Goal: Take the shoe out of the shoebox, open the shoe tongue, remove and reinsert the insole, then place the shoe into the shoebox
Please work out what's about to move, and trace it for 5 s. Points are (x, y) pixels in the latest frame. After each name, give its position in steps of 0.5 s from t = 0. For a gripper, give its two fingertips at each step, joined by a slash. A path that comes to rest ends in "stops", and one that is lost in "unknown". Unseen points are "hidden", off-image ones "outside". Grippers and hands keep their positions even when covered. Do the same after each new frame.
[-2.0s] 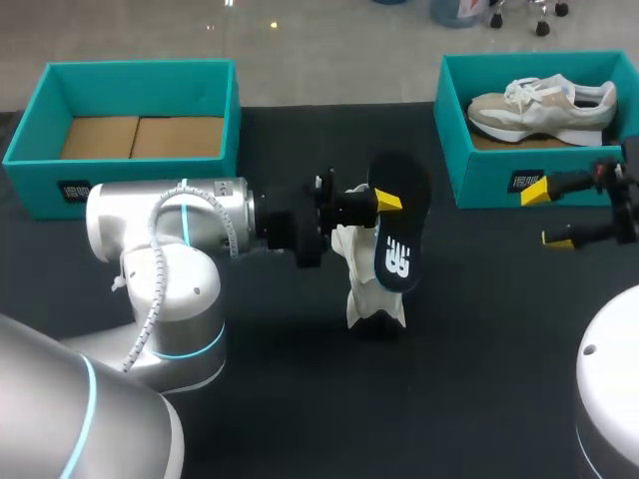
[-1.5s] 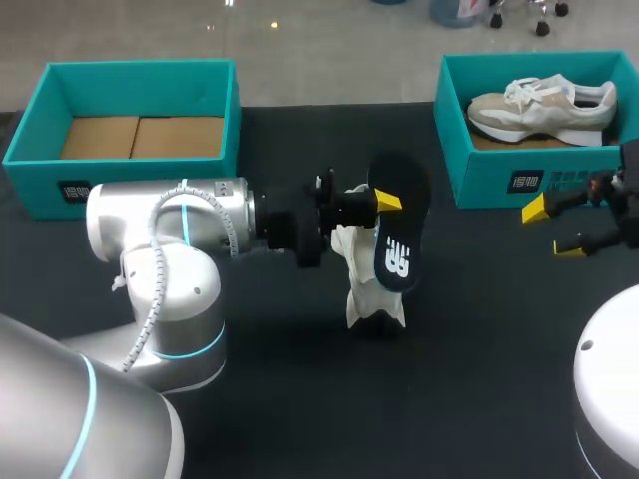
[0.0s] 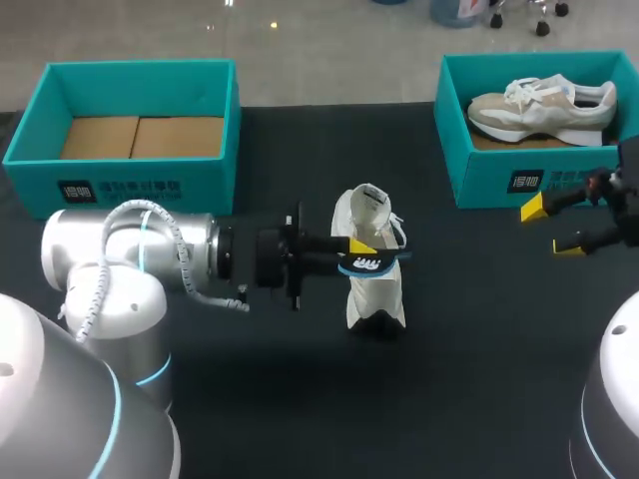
black insole with blue edge: (372, 262) (363, 266) (361, 266) (361, 266) (360, 266) (359, 267) (372, 267) (378, 268) (379, 268) (378, 264) (379, 260)
left gripper: (377, 251)/(376, 256) (366, 259)/(365, 263) (364, 259)/(363, 263) (364, 259)/(363, 263) (364, 258)/(363, 263) (363, 259)/(362, 264) (374, 259)/(373, 264) (380, 259)/(379, 264) (381, 261)/(379, 266) (380, 259)/(379, 264) (380, 255)/(379, 260)

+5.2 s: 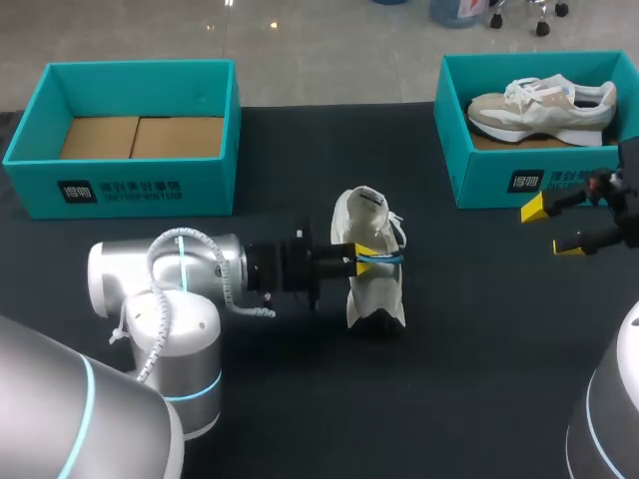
left gripper: (380, 254)/(379, 259) (379, 251)/(378, 272) (374, 256)/(373, 274) (370, 260)/(369, 266) (369, 257)/(368, 272) stops

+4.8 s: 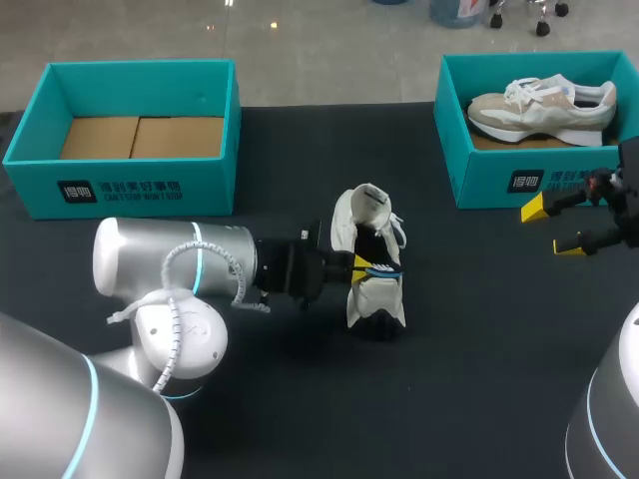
left gripper: (373, 265)/(371, 270) (375, 255)/(371, 271) (374, 264)/(371, 272) (374, 250)/(365, 278) (361, 239)/(347, 269) (345, 255)/(342, 259) (353, 255)/(349, 259) (366, 263)/(362, 266) (372, 273)/(367, 275) (380, 273)/(375, 275) (381, 278)/(376, 280)

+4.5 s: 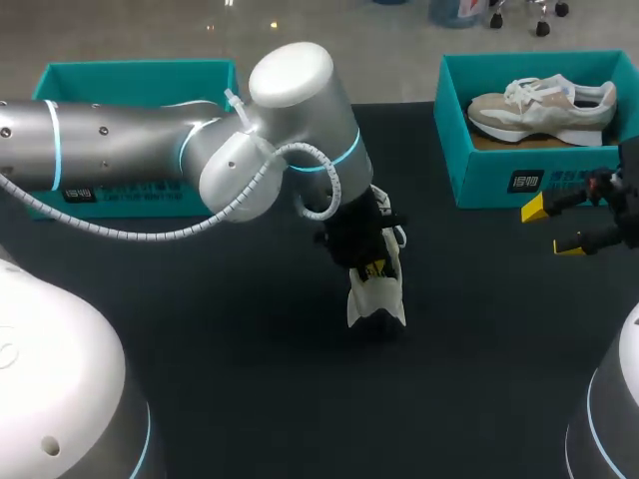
left gripper: (380, 273)/(375, 275) (381, 278)/(376, 280) (381, 283)/(376, 285) (382, 283)/(377, 285) (379, 288)/(374, 290) (377, 286)/(372, 288) (377, 284)/(372, 286) (376, 283)/(371, 284) (376, 280)/(371, 281) (373, 272)/(368, 273) (367, 252)/(362, 253)

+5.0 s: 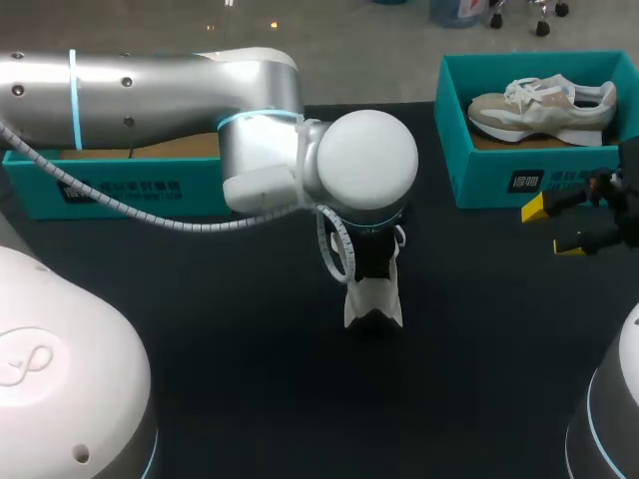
left gripper: (367, 252)/(362, 253) (360, 227)/(355, 229) (353, 202)/(347, 204) (357, 201)/(351, 203) (362, 209)/(356, 211) (365, 219)/(359, 221) (368, 228)/(362, 230) (372, 237)/(366, 239) (374, 239)/(368, 241) (373, 231)/(366, 234) (375, 229)/(363, 239)

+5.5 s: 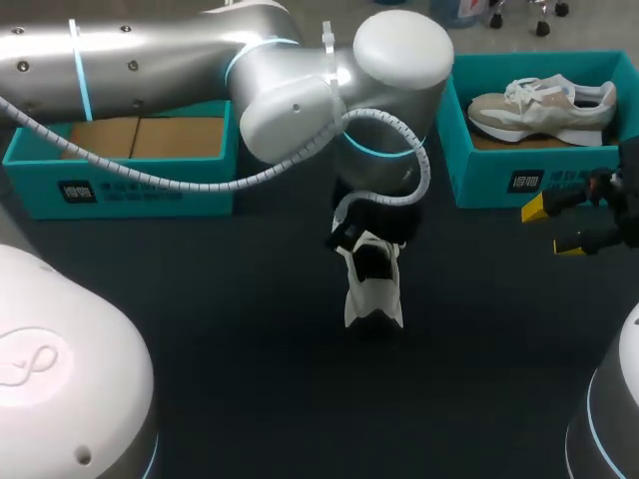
white and beige sneaker: (369, 261) (369, 261) (369, 261) (369, 261) (369, 261) (368, 260) (363, 244) (358, 199) (353, 159) (321, 142) (281, 130)
left gripper: (384, 209)/(356, 239) (379, 213)/(374, 262) (379, 243)/(377, 292) (379, 273)/(379, 321) (379, 297)/(379, 329) (378, 315)/(379, 330) (378, 307)/(379, 318) (373, 260)/(374, 271) (364, 218)/(364, 229) (320, 200)/(318, 210) (266, 187)/(263, 197)

